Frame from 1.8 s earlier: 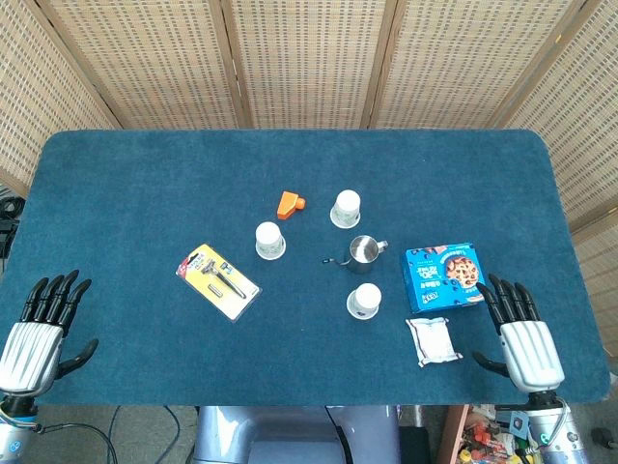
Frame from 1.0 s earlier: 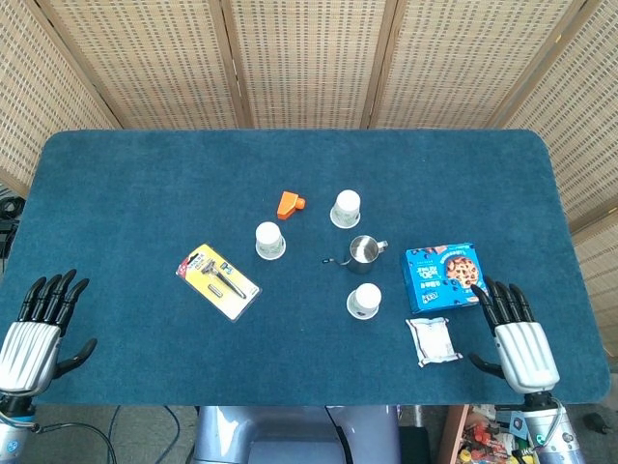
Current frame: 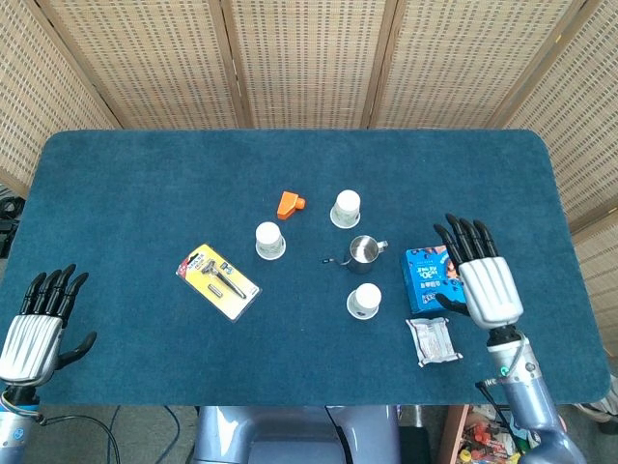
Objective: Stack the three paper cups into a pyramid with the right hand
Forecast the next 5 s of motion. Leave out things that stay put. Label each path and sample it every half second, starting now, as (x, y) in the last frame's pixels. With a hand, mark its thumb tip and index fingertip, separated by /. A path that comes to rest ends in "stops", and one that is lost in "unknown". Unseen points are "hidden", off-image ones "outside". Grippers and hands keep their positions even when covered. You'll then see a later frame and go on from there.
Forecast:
white paper cup: (346, 209) (346, 209) (346, 209) (346, 209) (346, 209) (346, 209) (344, 211) (340, 207) (329, 207) (331, 235) (345, 269)
left robot hand: (95, 333)/(87, 274) (92, 327)/(82, 268) (87, 321)/(76, 262) (89, 321)/(79, 262) (89, 321)/(80, 262) (91, 322)/(82, 263) (93, 323)/(85, 264) (94, 324)/(87, 265) (97, 326)/(91, 268) (103, 332)/(98, 273) (108, 336)/(104, 277)
right robot hand: (436, 295)/(435, 225) (380, 241)/(367, 172) (353, 216)/(341, 166) (351, 215)/(340, 169) (351, 220)/(340, 178) (352, 221)/(342, 181) (349, 222)/(339, 187) (344, 217)/(335, 186) (335, 219)/(325, 188) (339, 251)/(327, 215) (354, 287)/(342, 250)

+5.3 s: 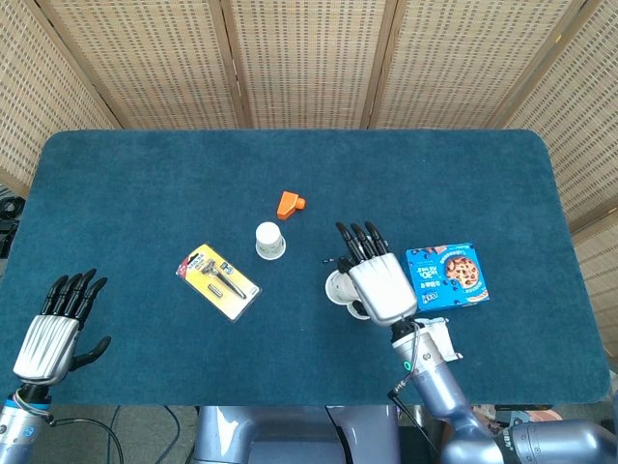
white paper cup: (344, 286) (330, 302) (328, 305) (319, 306) (319, 302) (328, 301) stops
right robot hand: (353, 304)/(342, 268) (339, 316)/(326, 283) (336, 320)/(323, 287) (327, 320)/(315, 288) (326, 315)/(315, 283) (336, 315)/(323, 282) (339, 319)/(323, 281) (335, 316)/(313, 267) (321, 292)/(295, 243) (297, 265)/(273, 221) (281, 257)/(260, 214)

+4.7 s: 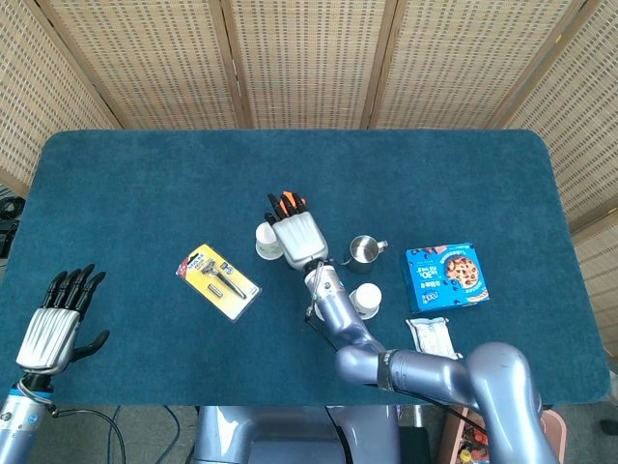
white paper cup: (269, 241) (269, 241) (269, 241) (272, 244) (272, 248) (270, 246) (281, 246) (337, 272) (349, 296) (354, 297) (353, 297)
left robot hand: (107, 332)/(104, 273) (110, 332)/(107, 273) (113, 334)/(111, 275) (116, 335)/(117, 278) (117, 337)/(118, 279) (119, 339)/(121, 281) (119, 341)/(121, 283) stops
right robot hand: (287, 256)/(266, 216) (277, 258)/(256, 212) (277, 261)/(256, 218) (276, 261)/(261, 225) (276, 263)/(260, 229) (275, 261)/(259, 227) (289, 262)/(268, 224) (346, 290)/(323, 252) (354, 311)/(332, 276) (360, 310)/(339, 274) (359, 311)/(339, 274)

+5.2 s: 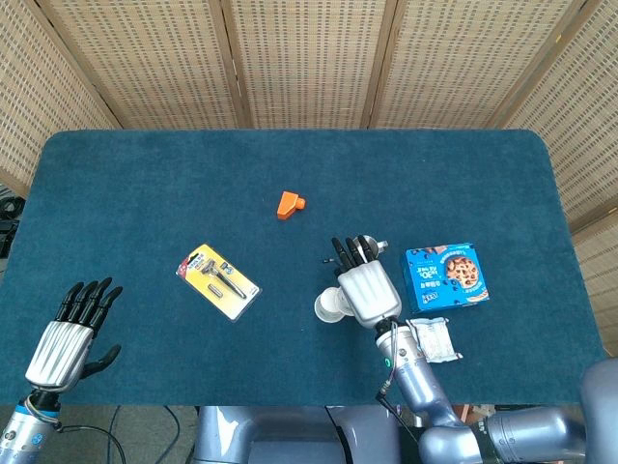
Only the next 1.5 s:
right robot hand: (358, 311)/(338, 274) (361, 312)/(332, 256) (391, 302)/(369, 235) (436, 331)/(427, 265)

